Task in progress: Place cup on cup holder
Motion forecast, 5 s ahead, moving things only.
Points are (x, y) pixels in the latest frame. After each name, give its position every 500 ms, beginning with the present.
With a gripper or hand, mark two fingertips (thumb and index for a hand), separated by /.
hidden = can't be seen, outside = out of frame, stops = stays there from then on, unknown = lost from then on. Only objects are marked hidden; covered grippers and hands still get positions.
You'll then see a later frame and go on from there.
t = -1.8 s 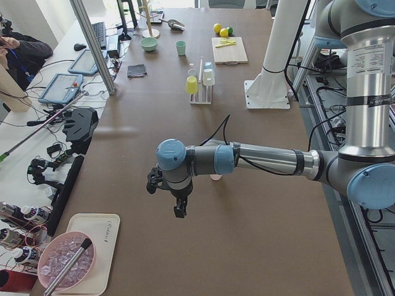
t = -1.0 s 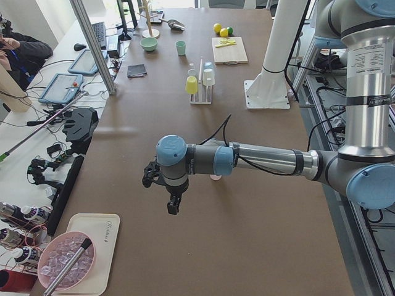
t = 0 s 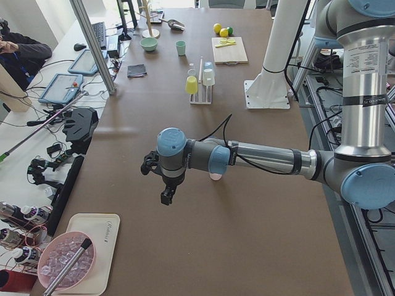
hand on the right: (3, 42)/(1, 47) (15, 50)/(13, 55) (27, 58)/(26, 64) (37, 63)/(36, 70) (42, 63)/(43, 68) (44, 63)/(46, 68) stops
robot's left gripper: (169, 201)/(179, 182) (164, 198)/(177, 181) (155, 187)/(170, 173) (150, 172)/(166, 161) (159, 162)/(176, 154) (173, 160)/(191, 154) (188, 156)/(206, 151) (197, 156)/(215, 152) (201, 158)/(219, 155) (201, 156)/(219, 152) (201, 161)/(218, 157)
robot's right gripper: (199, 7)/(197, 2) (196, 13)/(192, 8) (192, 19)/(189, 14) (191, 25)/(187, 20) (185, 31)/(181, 25) (180, 35)/(175, 30) (179, 38)/(174, 32) (180, 41)/(175, 35) (180, 42)/(174, 38) (177, 43)/(172, 40) (177, 46)/(171, 41)

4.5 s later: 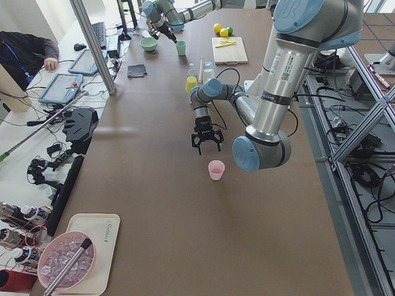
robot's left gripper: (201, 156)/(219, 153) (201, 161)/(218, 158) (201, 163)/(218, 160) (202, 165)/(219, 162) (203, 169)/(220, 166) (205, 172)/(222, 169) (207, 174)/(224, 171) (208, 177)/(225, 174) (209, 179)/(226, 176) stops
robot's right gripper: (177, 43)/(172, 40) (177, 46)/(171, 41) (181, 49)/(175, 44) (181, 47)/(173, 42) (183, 49)/(174, 46) (184, 50)/(175, 46) (186, 50)/(176, 47) (186, 49)/(177, 46) (187, 48)/(178, 46) (187, 47)/(179, 46) (185, 45)/(178, 43)

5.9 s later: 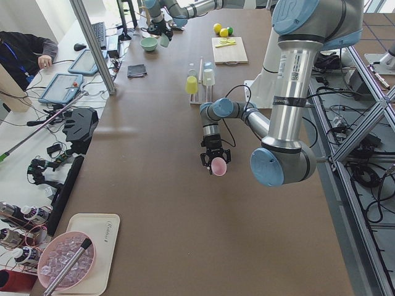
pink cup: (218, 166) (200, 155) (181, 143) (173, 127) (167, 113) (170, 107) (173, 101) hidden hidden hidden hidden
green cup: (165, 40) (162, 36) (160, 32) (161, 30) (162, 28) (166, 35) (172, 44) (175, 48) (179, 51) (181, 53) (183, 54)
hand on the right: (39, 61)/(41, 68) (22, 53)/(22, 59) (5, 44)/(3, 50) (1, 43)/(0, 49) (1, 44)/(0, 50) (2, 44)/(0, 51) stops
robot's left gripper: (212, 175)/(225, 173) (197, 167)/(211, 166) (174, 153)/(188, 154) (160, 125)/(174, 127) (157, 116)/(171, 120) (161, 112)/(175, 113) (166, 98)/(179, 99) (168, 87)/(180, 87) (177, 73)/(190, 73) (197, 59)/(209, 58) (204, 56)/(216, 55)
robot's right gripper: (172, 41)/(165, 39) (169, 37)/(162, 36) (167, 36)/(160, 35) (168, 34)/(161, 33) (169, 33)/(161, 31) (173, 43)/(164, 41) (177, 49)/(169, 47) (184, 53)/(175, 52) (186, 56)/(177, 55) (186, 56)/(176, 56) (189, 55)/(179, 54)

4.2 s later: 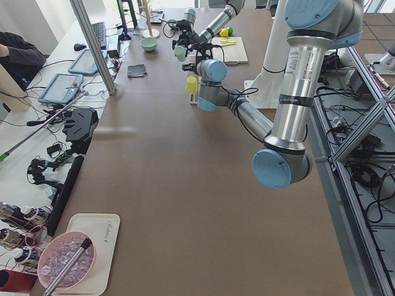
green cup: (180, 53) (182, 53) (184, 54) (186, 55) (188, 57) (190, 57) (191, 58) (192, 60) (191, 67) stops
robot's left gripper: (186, 66)/(199, 66) (202, 55)/(214, 55) (204, 58)/(216, 57) (202, 62)/(213, 61) (202, 65)/(213, 63) (204, 67)/(215, 65) (202, 67)/(212, 66) (203, 67)/(214, 66) stops
robot's right gripper: (186, 57)/(176, 56) (188, 56)/(178, 55) (190, 56)/(180, 55) (192, 59)/(182, 58) (194, 61)/(184, 60) (197, 64)/(187, 63) (197, 62)/(187, 61) (197, 63)/(187, 62) (199, 62)/(185, 60) (196, 60)/(183, 58) (187, 56)/(175, 54)

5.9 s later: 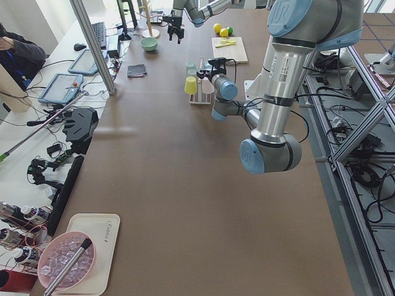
hand on the left: (5, 40)/(12, 46) (6, 40)/(13, 47) (6, 41)/(14, 47) (6, 41)/(14, 48) (6, 42)/(14, 49) (6, 41)/(14, 48) (6, 44)/(11, 54) (5, 48)/(9, 61) (5, 52)/(6, 68) stops
robot's left gripper: (200, 69)/(214, 68) (187, 77)/(201, 75) (171, 95)/(185, 94) (160, 119)/(174, 120) (159, 129)/(172, 129) (163, 143)/(175, 137) (166, 168)/(174, 154) (175, 196)/(177, 176) (180, 208)/(181, 186) (180, 216)/(185, 194) (183, 212)/(188, 188)
robot's right gripper: (179, 45)/(172, 41) (182, 33)/(178, 28) (187, 23)/(187, 17) (193, 13)/(195, 8) (195, 9)/(197, 4) (196, 7)/(199, 2) (197, 6)/(200, 1) stops

